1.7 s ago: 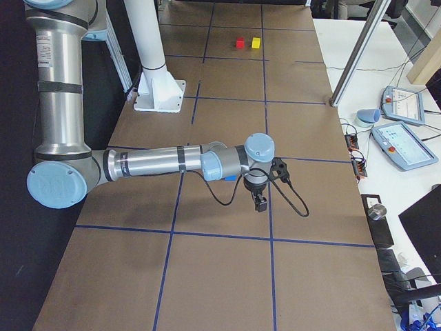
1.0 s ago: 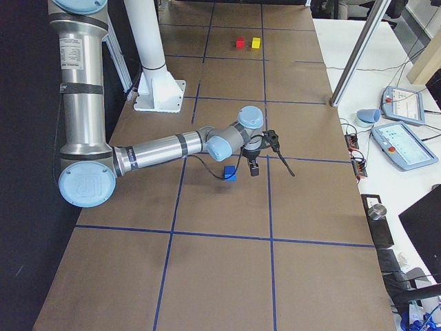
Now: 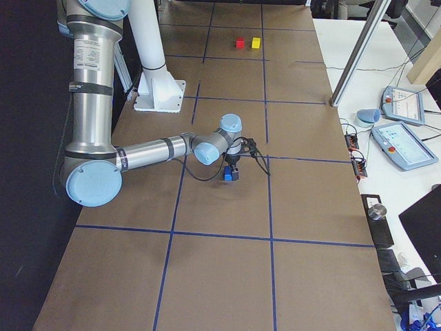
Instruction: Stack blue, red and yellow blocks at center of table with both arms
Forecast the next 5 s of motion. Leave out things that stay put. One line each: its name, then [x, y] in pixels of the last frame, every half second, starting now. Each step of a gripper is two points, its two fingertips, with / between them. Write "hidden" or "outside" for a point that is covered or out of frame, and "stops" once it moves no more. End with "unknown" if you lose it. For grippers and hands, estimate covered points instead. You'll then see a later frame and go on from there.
blue block: [230, 173] [235, 161] [239, 150] [240, 127] [239, 97] stops
robot's right gripper: [229, 165]/[233, 180] [227, 170]/[229, 179] [234, 151]/[236, 160] [239, 111]/[239, 118] [238, 94]/[237, 100] [238, 93]/[237, 99] [238, 92]/[237, 99] [241, 83]/[240, 94] [257, 89]/[259, 100] [275, 127]/[283, 142] [252, 188]/[265, 207]

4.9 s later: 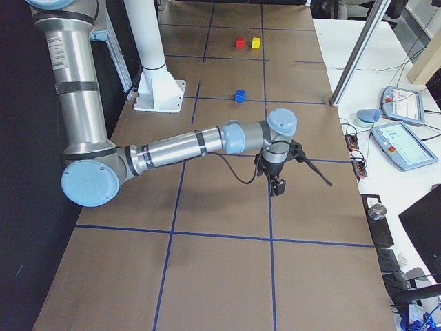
red block: [240, 43] [240, 43] [240, 43] [240, 43] [240, 43] [240, 43] [240, 43] [240, 43] [242, 43] [245, 43] [246, 51]
robot's left gripper: outside/[247, 4] [251, 8]/[248, 13] [256, 23]/[253, 29] [259, 29]/[257, 35] [257, 31]/[256, 37] [245, 30]/[245, 36] [240, 36]/[241, 43] [237, 40]/[237, 47] [238, 43]/[237, 48] [242, 44]/[241, 48] [245, 55]/[243, 59]
robot's right gripper: [259, 178]/[271, 196] [231, 212]/[241, 235] [229, 214]/[239, 237] stops

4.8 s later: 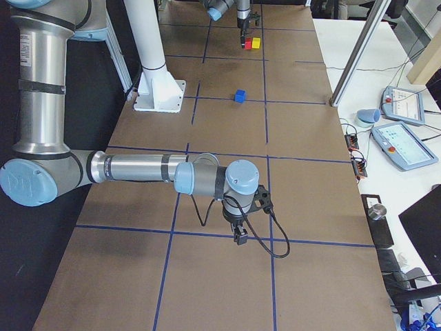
red block: [247, 43] [245, 59] [243, 75] [238, 85] [237, 87] [239, 87] stops
robot's left gripper: [245, 47]/[245, 52] [242, 63]/[240, 67] [239, 78]/[237, 83] [237, 84]/[233, 90] [234, 87]/[231, 92] [237, 86]/[233, 91] [239, 85]/[236, 91] [240, 86]/[237, 92] stops

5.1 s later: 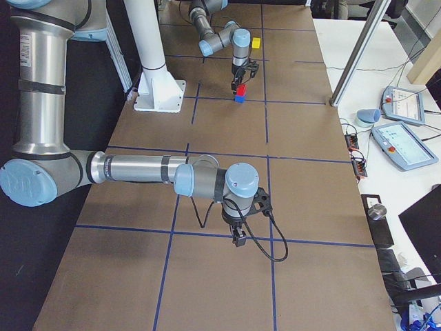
robot's left gripper: [239, 88]/[236, 94] [243, 86]/[239, 93] [243, 83]/[238, 92] [252, 64]/[248, 71] [259, 36]/[254, 43] [255, 29]/[251, 36] [256, 33]/[254, 40] [256, 38]/[255, 44] [254, 42]/[252, 48] [254, 44]/[254, 48] [262, 44]/[261, 49]

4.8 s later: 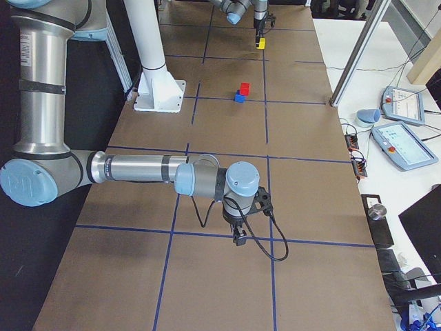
yellow block: [260, 43] [261, 53] [255, 66] [248, 77] [247, 79] stops
robot's left gripper: [258, 44]/[257, 48] [262, 51]/[261, 55] [251, 68]/[248, 74] [247, 76]/[244, 82] [244, 78]/[241, 84] [243, 79]/[240, 86] [243, 80]/[240, 86] [243, 79]/[240, 87] [245, 75]/[241, 85] [252, 60]/[248, 69] [260, 34]/[256, 41]

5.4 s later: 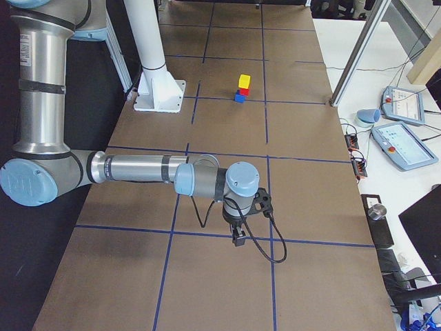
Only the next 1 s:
robot's left gripper: [260, 4]/[257, 10] outside outside/[239, 0]

